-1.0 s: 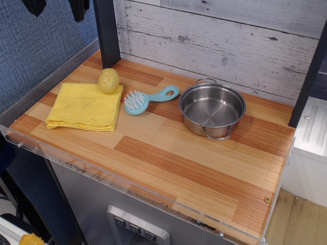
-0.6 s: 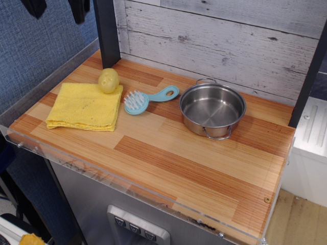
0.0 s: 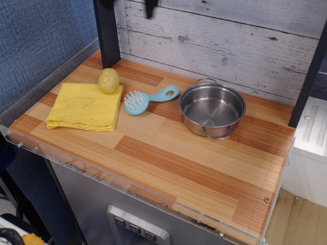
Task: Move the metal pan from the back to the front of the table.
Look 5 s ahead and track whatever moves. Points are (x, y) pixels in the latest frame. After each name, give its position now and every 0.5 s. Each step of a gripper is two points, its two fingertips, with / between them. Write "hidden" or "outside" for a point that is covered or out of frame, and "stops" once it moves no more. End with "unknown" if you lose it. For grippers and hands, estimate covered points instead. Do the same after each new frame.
metal pan: (213, 109) (213, 109) (213, 109) (213, 109) (213, 109) (213, 109) (213, 105) (214, 106) (221, 104) (212, 87) (181, 80)
black robot gripper: (108, 9)/(149, 18) (138, 71)/(182, 70) (151, 97)/(193, 90) (156, 107)/(196, 102) (163, 116)/(199, 113) (169, 117)/(194, 115) (179, 115)/(188, 112) (180, 114)/(189, 111) (187, 101)/(196, 99) (172, 83)/(182, 82) (137, 76)/(147, 77)

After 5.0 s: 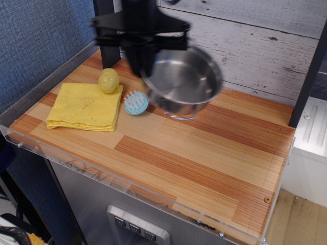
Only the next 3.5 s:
metal pan: (181, 80) (150, 91) (134, 111) (136, 124) (138, 135) (140, 137) (135, 139) (135, 139)
black robot gripper: (137, 76)/(147, 77) (107, 86)/(116, 88) (95, 101)/(103, 105) (99, 112)/(107, 116) (103, 122)/(111, 127) (105, 123)/(115, 128) (96, 118)/(118, 128) (96, 114)/(126, 126)

